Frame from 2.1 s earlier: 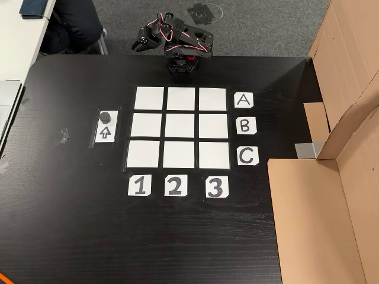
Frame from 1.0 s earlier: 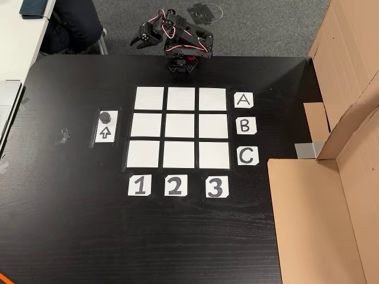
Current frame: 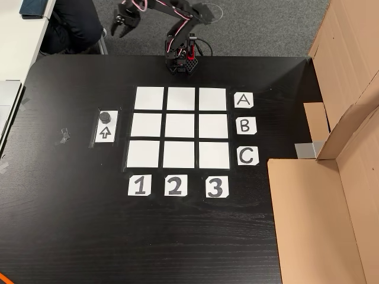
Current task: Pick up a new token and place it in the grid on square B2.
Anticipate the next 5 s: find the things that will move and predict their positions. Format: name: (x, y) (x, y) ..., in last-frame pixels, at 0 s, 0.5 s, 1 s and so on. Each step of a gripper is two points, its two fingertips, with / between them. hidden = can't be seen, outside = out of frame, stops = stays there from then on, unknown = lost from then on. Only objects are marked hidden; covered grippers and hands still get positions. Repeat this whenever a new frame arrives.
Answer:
gripper: (119, 38)/(114, 36) (101, 49)/(95, 49) (93, 67)/(84, 69) (96, 85)/(84, 91) (106, 103)/(95, 111) (109, 111)/(99, 120) (111, 113)/(101, 123) (110, 115)/(99, 125) (110, 115)/(100, 125) (110, 116)/(102, 123) (109, 116)/(102, 121)

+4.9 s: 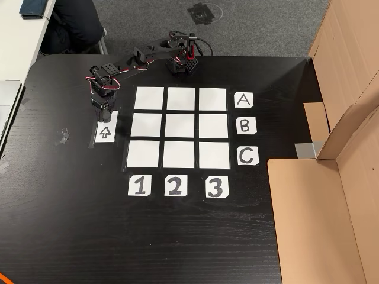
black round token: (105, 117) (104, 117) (101, 111) (114, 99) (140, 89) (156, 89) (164, 100) (171, 109) (173, 113) (176, 117) (178, 121)
gripper: (109, 116)/(102, 121) (107, 116)/(101, 121) (104, 111)/(97, 115) (111, 101)/(105, 105) (143, 88)/(140, 92) (160, 89)/(159, 95) (169, 98)/(169, 105) (171, 106)/(172, 113) (176, 112)/(178, 119) (177, 117)/(179, 124) (177, 118)/(179, 125)

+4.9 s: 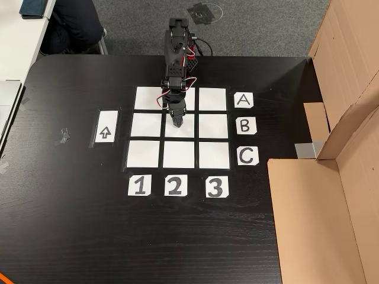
gripper: (177, 118)/(179, 125) (178, 118)/(180, 126) (177, 118)/(182, 132) (178, 114)/(183, 131) (178, 107)/(184, 123) (169, 87)/(172, 98) (144, 60)/(135, 65) (135, 34)/(120, 27) (126, 27)/(111, 15) (128, 37)/(117, 29) (133, 41)/(130, 39)

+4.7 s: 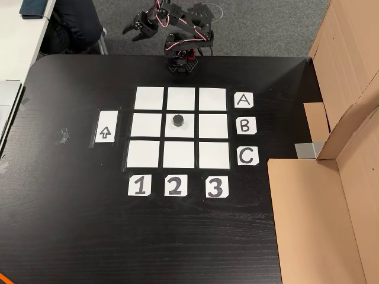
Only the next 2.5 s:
gripper: (131, 40)/(123, 35) (134, 40)/(133, 39) (135, 41)/(135, 41) (136, 44)/(136, 44) stops

